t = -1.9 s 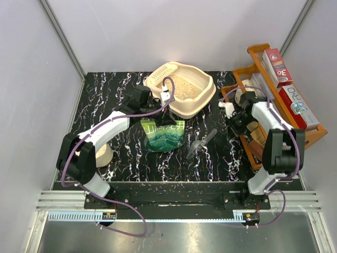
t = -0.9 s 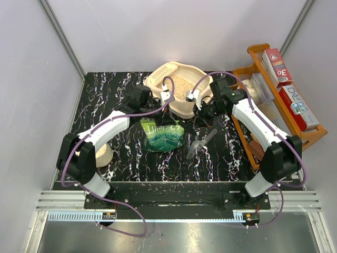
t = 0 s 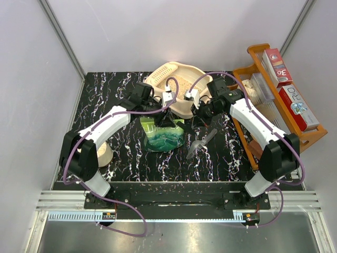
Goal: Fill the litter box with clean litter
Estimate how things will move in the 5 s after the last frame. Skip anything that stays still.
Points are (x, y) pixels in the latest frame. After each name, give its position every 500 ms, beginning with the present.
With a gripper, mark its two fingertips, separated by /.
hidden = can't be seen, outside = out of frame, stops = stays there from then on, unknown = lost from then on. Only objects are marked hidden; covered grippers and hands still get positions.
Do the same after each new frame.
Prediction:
black bag clip: (185, 128) (185, 127) (189, 126) (213, 150) (229, 161) (230, 158) (229, 159) (225, 157) (226, 157) (222, 162) (222, 163)
robot's right gripper: (192, 127)/(192, 127) (192, 127)/(192, 127) (191, 129)/(194, 124) (192, 128)/(195, 122) (221, 143)/(226, 139) (234, 169)/(235, 160) (233, 169)/(229, 160) (219, 159)/(219, 156) (220, 162)/(218, 155) (218, 167)/(213, 160) (219, 168)/(215, 162)

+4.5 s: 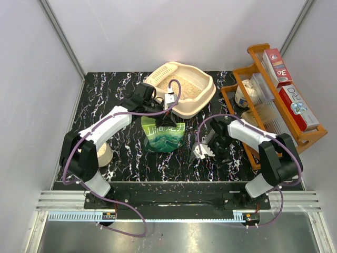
black bag clip: (222, 162) (222, 163) (214, 158) (208, 153) (209, 153) (208, 155) (208, 159) (210, 161) (207, 162) stops
robot's right gripper: (218, 167)/(213, 160) (219, 168)/(215, 162) (209, 160)/(210, 158) (207, 149)/(210, 144) (208, 149)/(208, 143) (208, 154)/(208, 149) (209, 154)/(209, 154) (213, 159)/(213, 159) (211, 157)/(211, 157) (209, 157)/(209, 154) (208, 158)/(208, 157)

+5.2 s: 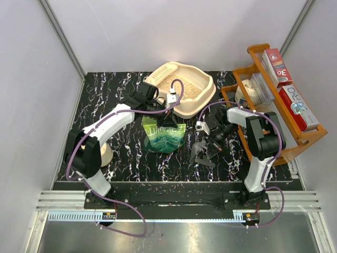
black bag clip: (205, 162) (202, 135) (193, 131) (189, 129) (186, 129) (186, 129) (187, 130) (184, 129) (184, 128) (192, 126) (191, 126)
robot's right gripper: (208, 158)/(208, 158) (206, 131)/(206, 131) (197, 128)/(197, 128) (193, 126)/(193, 126) (191, 129)/(191, 127) (191, 132)/(192, 127) (192, 130)/(194, 124) (188, 131)/(189, 125) (189, 130)/(189, 130) (198, 126)/(198, 126) (195, 125)/(195, 125)

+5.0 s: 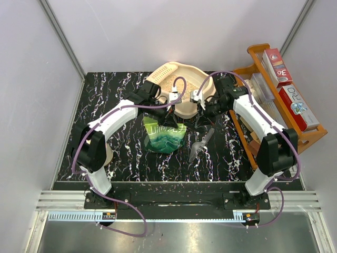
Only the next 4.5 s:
black bag clip: (191, 126) (182, 126) (181, 128) (180, 128) (179, 128) (175, 128) (172, 129) stops
robot's left gripper: (178, 127)/(178, 127) (172, 125)/(172, 128) (164, 128)/(164, 130) (163, 128)/(163, 128) (163, 127)/(163, 129) (156, 123)/(159, 129) (153, 125)/(155, 131) (150, 124)/(153, 130) (146, 126)/(151, 134) (139, 113)/(150, 123)
robot's right gripper: (195, 125)/(195, 125) (189, 125)/(189, 125) (187, 125)/(187, 125) (186, 125)/(186, 125) (187, 125)/(187, 125) (183, 126)/(183, 126) (176, 126)/(176, 126) (174, 127)/(174, 127) (175, 133)/(175, 124) (186, 102)/(199, 92)

